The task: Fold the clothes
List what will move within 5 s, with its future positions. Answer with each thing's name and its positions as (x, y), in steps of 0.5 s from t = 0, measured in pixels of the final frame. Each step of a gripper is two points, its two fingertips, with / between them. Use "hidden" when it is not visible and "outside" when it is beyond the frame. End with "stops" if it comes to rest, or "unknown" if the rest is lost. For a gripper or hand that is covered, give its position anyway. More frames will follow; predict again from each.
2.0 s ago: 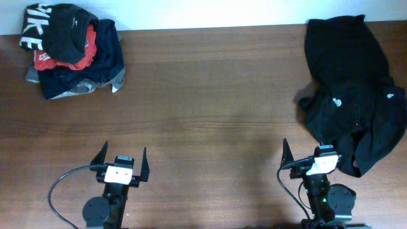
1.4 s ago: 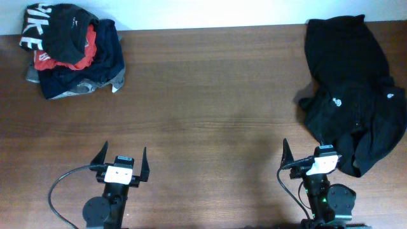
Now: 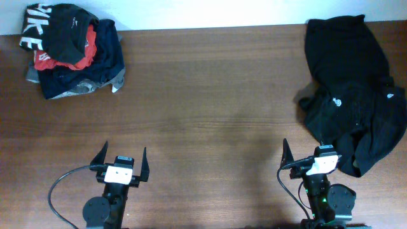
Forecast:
black t-shirt: (354, 94) (354, 94) (354, 94) (354, 94) (354, 94) (354, 94) (354, 94) (353, 95) (314, 93) (282, 93) (274, 96)
robot's left gripper: (108, 143)/(143, 148) (108, 143)/(143, 148) (106, 140)/(143, 145) (100, 131)/(140, 137) (104, 96)/(140, 104) (129, 86)/(157, 92) (135, 91)/(161, 97) (136, 92)/(161, 97) (136, 86)/(160, 89) (123, 83)/(145, 84) (132, 83)/(152, 84)
robot's right gripper: (286, 140)/(319, 136) (286, 140)/(319, 136) (291, 134)/(326, 130) (305, 125)/(344, 123) (308, 88)/(346, 90) (291, 81)/(322, 83) (305, 103)/(327, 107) (316, 113)/(316, 113) (272, 81)/(272, 81) (217, 79)/(231, 76) (260, 66)/(291, 67)

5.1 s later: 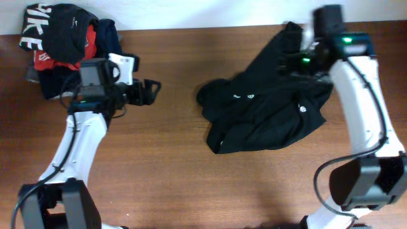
black t-shirt: (272, 97) (272, 97) (272, 97) (272, 96) (272, 96) (268, 95) (246, 86) (228, 79) stops
robot's left gripper: (138, 82)/(159, 85) (164, 69)/(185, 77) (186, 79)/(206, 91) (204, 83)/(215, 93) (210, 90)/(211, 91) (198, 86)/(199, 86) (169, 44)/(172, 45) (171, 65)/(194, 70) (235, 77)/(252, 97) (254, 89)/(267, 110) (264, 106)/(272, 124)
robot's right gripper: (280, 70)/(311, 74) (300, 97)/(327, 106) (298, 106)/(321, 115) (298, 107)/(321, 115) (299, 104)/(316, 110) (311, 110)/(312, 111) (295, 113)/(302, 116) (296, 91)/(309, 96) (307, 91)/(320, 96) (337, 95)/(349, 104) (336, 96)/(348, 105)

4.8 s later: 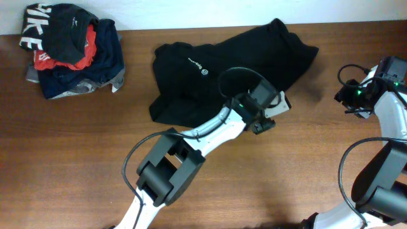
black t-shirt: (228, 79) (228, 79) (228, 79) (227, 80) (224, 84) (221, 87) stops
robot's left gripper: (261, 103)/(270, 121) (262, 108)/(269, 122) (260, 113)/(260, 113) (235, 110)/(235, 110) (229, 137)/(229, 137) (220, 131)/(220, 131) (213, 122)/(213, 122) (196, 105)/(196, 105) (164, 79)/(164, 79) (161, 71)/(161, 71) (166, 69)/(166, 69)
robot's right gripper: (337, 95)/(348, 104) (336, 96)/(348, 105) (336, 97)/(347, 106) (336, 96)/(347, 105) (330, 95)/(341, 104) (307, 94)/(319, 101) (299, 88)/(311, 94) (301, 96)/(301, 96) (323, 81)/(324, 81) (330, 90)/(330, 90) (303, 80)/(304, 81)

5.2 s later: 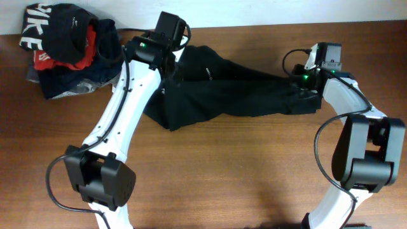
robot's left gripper: (167, 72)/(167, 72) (168, 72)/(168, 72) (168, 72)/(168, 72) (168, 72)/(168, 72) (168, 73)/(168, 73) (167, 74)/(167, 74) (163, 72)/(163, 72) (163, 72)/(163, 72) (163, 71)/(163, 71) (163, 71)/(163, 71) (152, 45)/(152, 45)
robot's right gripper: (291, 76)/(298, 78) (286, 85)/(301, 90) (288, 86)/(303, 90) (286, 92)/(298, 96) (284, 96)/(297, 100) (288, 98)/(294, 100) (298, 87)/(298, 87) (292, 90)/(301, 93) (290, 99)/(297, 101) (291, 100)/(291, 100) (308, 66)/(308, 66)

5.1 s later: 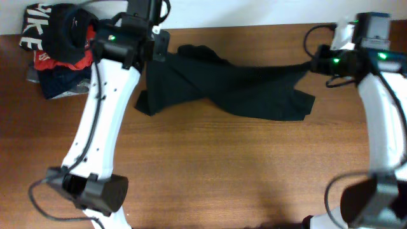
black t-shirt: (224, 85) (223, 76) (210, 97) (194, 136) (203, 135) (224, 113) (229, 108) (229, 106) (228, 105) stops
robot's left gripper: (147, 39)/(147, 39) (129, 25)/(129, 25) (91, 26)/(91, 26) (25, 67)/(25, 67) (94, 44)/(94, 44) (135, 39)/(135, 39) (158, 30)/(158, 30) (171, 20)/(171, 20) (167, 2)/(188, 5) (156, 43)/(183, 52) (128, 78)/(158, 81)
robot's right gripper: (315, 60)/(315, 60) (364, 52)/(365, 52) (384, 64)/(384, 64) (397, 110)/(398, 110) (381, 93)/(381, 93) (352, 74)/(353, 74) (337, 53)/(337, 53) (317, 49)/(317, 49) (317, 51)/(317, 51) (305, 61)/(320, 66) (300, 82)/(317, 89)

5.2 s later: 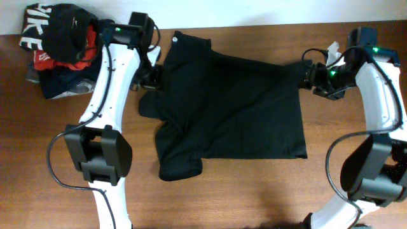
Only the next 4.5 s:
robot's left gripper: (134, 88)/(165, 91) (136, 91)/(171, 94) (152, 147)/(181, 147) (162, 171)/(175, 170) (160, 176)/(160, 176) (146, 157)/(146, 157) (144, 152)/(144, 152) (142, 151)/(142, 151) (142, 149)/(142, 149) (143, 148)/(143, 148)
robot's right gripper: (298, 85)/(313, 91) (322, 103)/(344, 110) (316, 115)/(337, 121) (307, 124)/(326, 131) (306, 126)/(325, 133) (300, 138)/(314, 144) (288, 147)/(302, 151) (285, 154)/(301, 158) (283, 157)/(300, 162) (275, 156)/(292, 160)

